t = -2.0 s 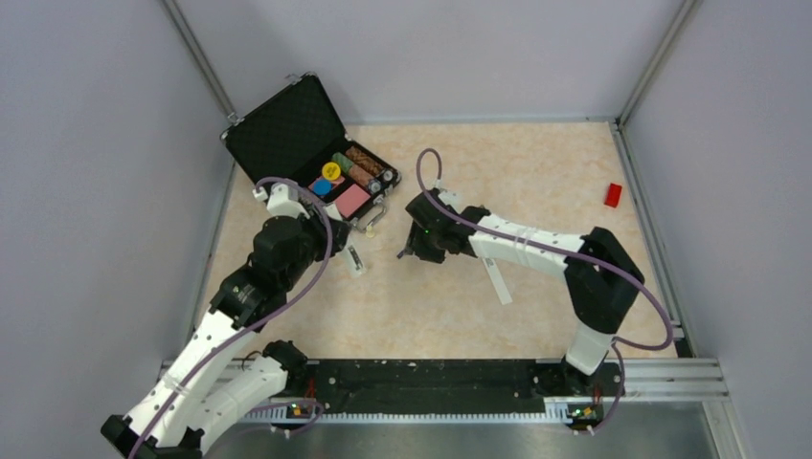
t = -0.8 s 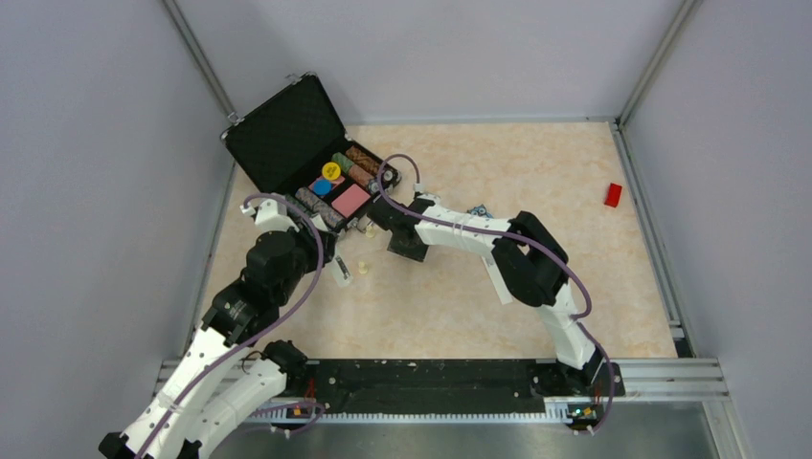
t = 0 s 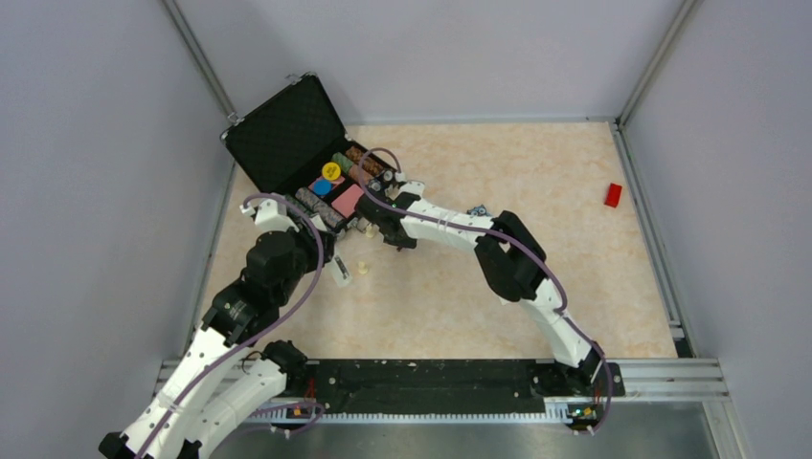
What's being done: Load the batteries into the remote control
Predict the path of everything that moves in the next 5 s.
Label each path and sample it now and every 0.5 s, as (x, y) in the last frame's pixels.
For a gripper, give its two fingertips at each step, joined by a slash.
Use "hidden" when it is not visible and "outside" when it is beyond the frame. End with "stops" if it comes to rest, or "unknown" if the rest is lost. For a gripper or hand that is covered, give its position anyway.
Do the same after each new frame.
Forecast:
white remote control: (331, 251) (352, 248) (381, 242) (407, 226) (417, 216) (417, 215) (415, 215) (414, 215) stops
small dark battery: (401, 247) (428, 258) hidden (443, 222) (436, 226) (423, 234) (422, 235) (421, 235) hidden hidden hidden
robot's left gripper: (325, 237)/(333, 234) (329, 239)/(338, 236) (382, 228)/(388, 229) (414, 213)/(418, 214) (425, 201)/(428, 198) (424, 200)/(426, 197) (423, 200)/(424, 197) (420, 199)/(422, 196) (419, 206)/(421, 202) stops
robot's right gripper: (400, 241)/(409, 243) (413, 247)/(414, 247) (451, 238)/(453, 238) (462, 210)/(463, 210) (425, 219)/(426, 219) (417, 222)/(419, 222) (416, 224)/(418, 223) (416, 226)/(418, 225) (415, 231)/(417, 230) stops

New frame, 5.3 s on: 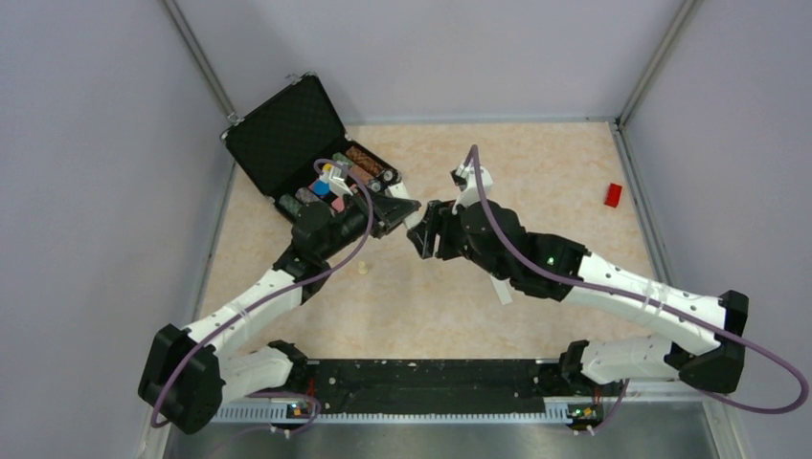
robot's right gripper: (409, 232)/(432, 227) (413, 219)/(445, 223) (415, 224)/(438, 231) (415, 227)/(431, 233) (411, 228)/(424, 234) (414, 230)/(424, 235) (411, 230)/(432, 239) (412, 225)/(436, 233) (409, 225)/(437, 220) (395, 243)/(415, 232) (402, 245)/(414, 239)

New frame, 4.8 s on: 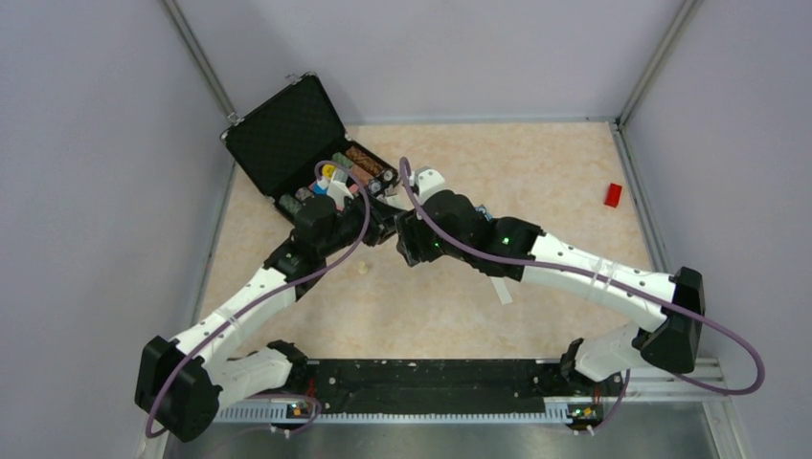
white remote control: (405, 228) (409, 239) hidden (435, 287) stops
robot's left gripper: (410, 219)/(414, 214) (404, 223)/(414, 211) (341, 251)/(355, 231) (343, 254)/(357, 235) (345, 255)/(360, 237) (356, 251)/(371, 236) (357, 251)/(373, 236) (357, 251)/(373, 236) (358, 251)/(373, 236) (365, 251)/(381, 237) (368, 250)/(385, 237)
robot's right gripper: (398, 247)/(419, 235) (408, 250)/(418, 245) (440, 292)/(448, 286) (437, 301)/(446, 295) (435, 305)/(456, 291) (448, 288)/(455, 285) (450, 298)/(451, 298) (450, 302)/(451, 302) (444, 289)/(449, 287) (483, 282)/(516, 278) (499, 297)/(520, 295)

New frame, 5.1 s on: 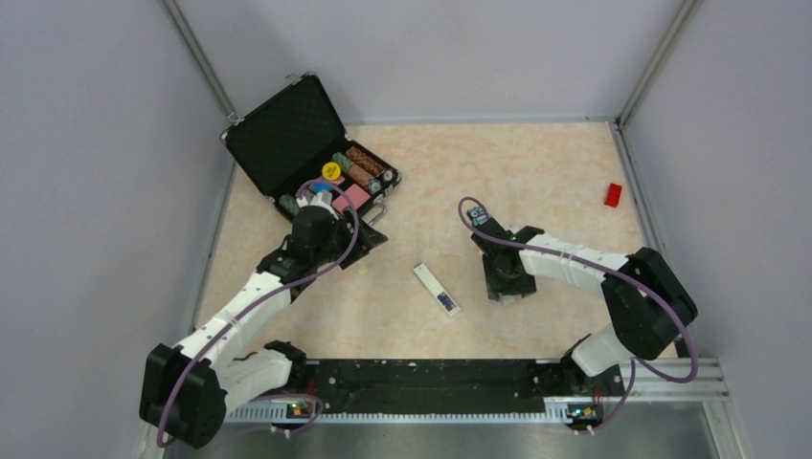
white battery cover: (496, 276) hidden hidden hidden (473, 269) (454, 268) (449, 270) (448, 267) (445, 265) (441, 270) (441, 272)
robot's left gripper: (368, 250)/(385, 238) (370, 251)/(386, 238) (373, 251)/(390, 239) (389, 250)/(405, 239) (413, 245)/(429, 236) (432, 251)/(448, 243) (445, 252)/(450, 249) (451, 247)/(451, 247) (448, 249)/(448, 249) (442, 249)/(442, 249) (438, 247)/(438, 247)
robot's right gripper: (499, 297)/(521, 295) (495, 299)/(509, 297) (492, 300)/(507, 299) (495, 300)/(504, 300) (482, 296)/(490, 295) (462, 291)/(469, 291) (455, 291)/(462, 290) (452, 291)/(463, 289) (445, 283)/(464, 278) (444, 283)/(454, 280) (446, 296)/(458, 291)

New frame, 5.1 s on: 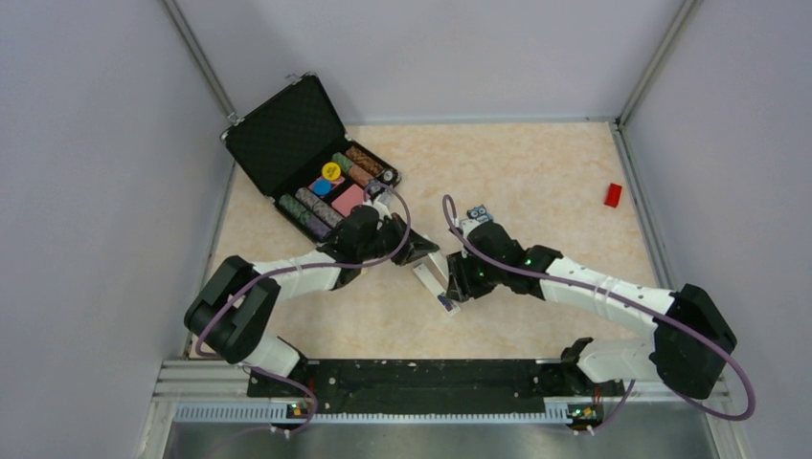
white battery cover: (441, 273) (440, 275) (437, 279) (435, 285) stops
robot's left gripper: (438, 247)/(438, 247) (436, 251)/(436, 250) (409, 259)/(421, 250) (404, 255)/(411, 250) (391, 255)/(397, 250) (401, 261)/(406, 256) (408, 263)/(413, 257) (418, 257)/(422, 251) (427, 262)/(431, 256) (426, 270)/(430, 265) (426, 271)/(430, 266)
robot's right gripper: (447, 296)/(459, 291) (448, 296)/(456, 292) (452, 306)/(461, 301) (450, 308)/(459, 303) (454, 313)/(462, 307) (451, 311)/(459, 305) (452, 313)/(460, 307) stops

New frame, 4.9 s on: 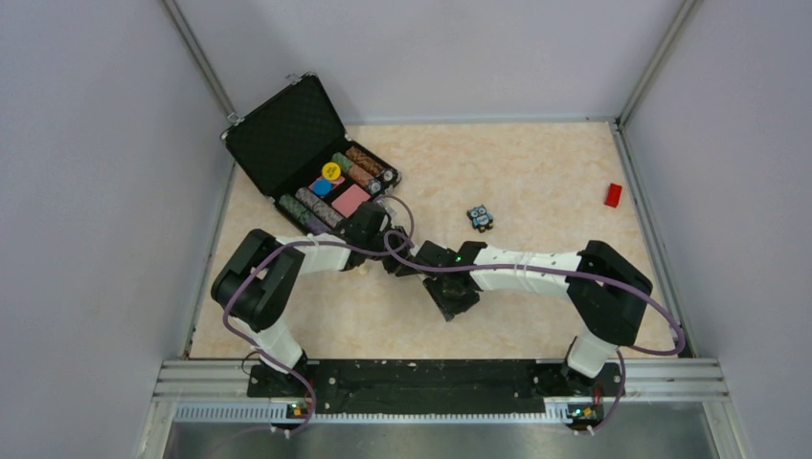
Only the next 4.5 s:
robot's left gripper: (426, 270)/(430, 266) (426, 271)/(430, 267) (426, 271)/(430, 268) (426, 270)/(430, 267) (424, 267)/(429, 265) (418, 260)/(423, 259) (406, 254)/(417, 255) (413, 258)/(416, 258) (417, 256)/(418, 256) (421, 255)/(421, 255)
robot's right gripper: (450, 318)/(461, 310) (443, 317)/(464, 305) (462, 310)/(475, 310) (455, 312)/(467, 319) (453, 310)/(456, 313) (447, 309)/(449, 312) (443, 307)/(445, 309) (442, 307)/(444, 309) (438, 309)/(440, 311) (431, 313)/(433, 315)

